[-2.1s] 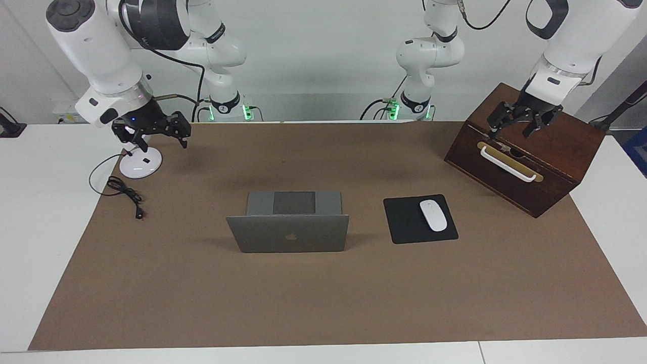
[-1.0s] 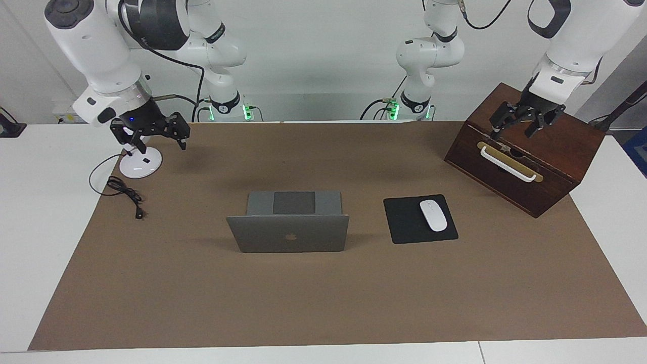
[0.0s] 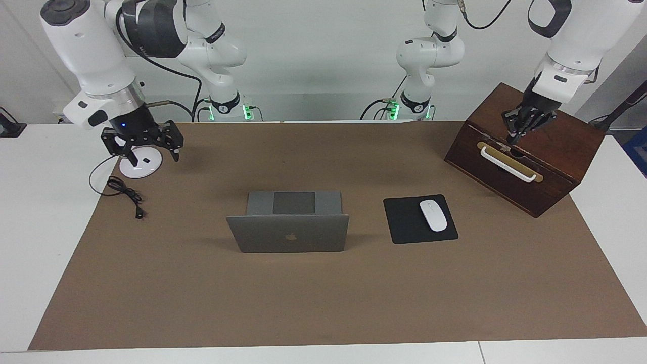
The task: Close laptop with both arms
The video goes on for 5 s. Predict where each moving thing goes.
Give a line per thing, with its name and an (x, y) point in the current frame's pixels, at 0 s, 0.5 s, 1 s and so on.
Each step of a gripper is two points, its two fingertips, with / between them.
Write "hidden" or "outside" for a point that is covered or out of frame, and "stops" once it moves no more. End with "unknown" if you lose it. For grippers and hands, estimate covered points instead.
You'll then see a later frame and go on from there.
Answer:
robot's left gripper: (514, 142)/(514, 142) (515, 148)/(515, 148) (475, 167)/(476, 167) (414, 165)/(415, 165) (372, 160)/(373, 160) (346, 177)/(346, 177) (341, 188)/(341, 188) (336, 196)/(336, 196) stops
robot's right gripper: (136, 165)/(174, 159) (137, 170)/(173, 162) (181, 197)/(183, 196) (200, 232)/(200, 232) (242, 244)/(242, 244) (248, 246)/(248, 246) (252, 246)/(253, 246) (267, 240)/(267, 240) (267, 238)/(267, 238) (267, 234)/(267, 233) (265, 225)/(266, 225)

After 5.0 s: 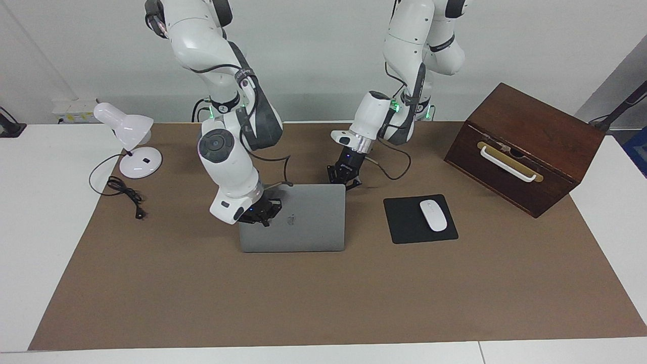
robot's left gripper: (334, 198)/(334, 199) (334, 198)/(334, 199) (334, 198)/(334, 199) (334, 198)/(334, 199) (334, 198)/(334, 199) (334, 198)/(334, 199) (334, 198)/(334, 199) (334, 198)/(335, 199) (341, 193)/(341, 194) (358, 169)/(358, 169) (395, 132)/(395, 133)
robot's right gripper: (265, 225)/(266, 225) (263, 219)/(263, 219) (261, 215)/(262, 215) (261, 214)/(261, 214) (261, 213)/(261, 213) (261, 213)/(261, 213) (258, 205)/(259, 205) (239, 186)/(239, 186) (202, 167)/(221, 164) (189, 166)/(222, 162) (183, 164)/(217, 161)

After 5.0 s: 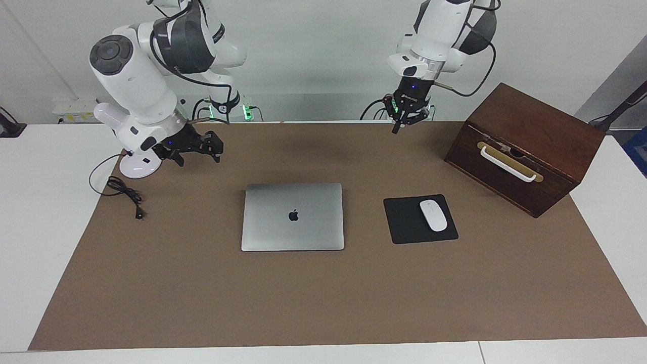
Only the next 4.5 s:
robot's left gripper: (395, 132)/(395, 132) (428, 124)/(451, 130) (474, 108)/(506, 112) (493, 107)/(525, 108) (506, 126)/(538, 125) (492, 142)/(523, 142) stops
robot's right gripper: (183, 164)/(217, 161) (180, 159)/(214, 157) (176, 155)/(210, 153) (168, 156)/(203, 155) (158, 162)/(193, 162) (155, 160)/(190, 160) (147, 159)/(182, 159) (148, 154)/(182, 155) stops

